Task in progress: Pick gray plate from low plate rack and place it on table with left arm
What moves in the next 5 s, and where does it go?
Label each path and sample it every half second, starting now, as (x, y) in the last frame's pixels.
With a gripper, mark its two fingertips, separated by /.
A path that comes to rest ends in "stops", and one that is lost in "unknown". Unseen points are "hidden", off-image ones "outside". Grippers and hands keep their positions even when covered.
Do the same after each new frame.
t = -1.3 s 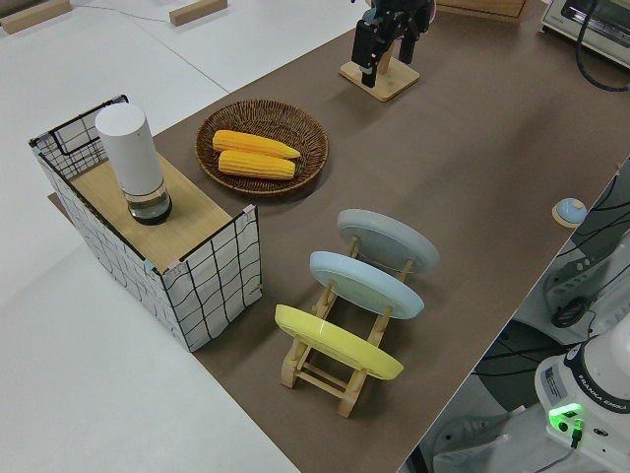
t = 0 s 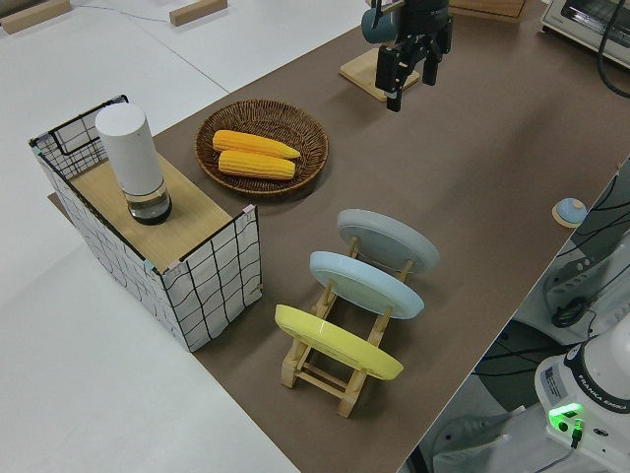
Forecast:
gray plate: (388, 242) (388, 242) (388, 242) (388, 242) (388, 242) (388, 242) (388, 241) (390, 234) (398, 209) (424, 172) (450, 145)
black robot gripper: (393, 109)/(428, 84) (411, 138)/(445, 110) (424, 166)/(456, 137) (410, 194)/(437, 163) (395, 221)/(418, 190) (383, 243)/(401, 213) (383, 242)/(393, 224) (385, 236)/(388, 227) (393, 210)/(396, 201) (416, 173)/(420, 165) (437, 148)/(441, 140)

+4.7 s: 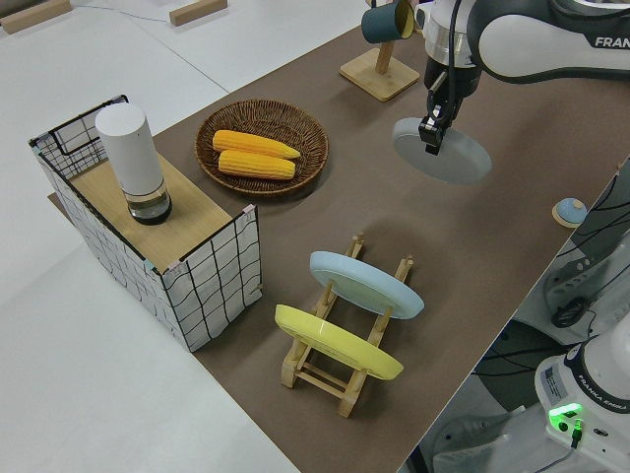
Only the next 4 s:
gray plate: (442, 151) (456, 139) (463, 139) (459, 157) (455, 172) (451, 179) (448, 185) stops
black robot gripper: (431, 153)/(435, 145) (443, 144)/(447, 136) (448, 145)/(452, 137) (443, 163)/(447, 155) (436, 176)/(443, 166) (426, 173)/(441, 155) (415, 171)/(438, 145) (409, 147)/(437, 117) (407, 98)/(437, 71)

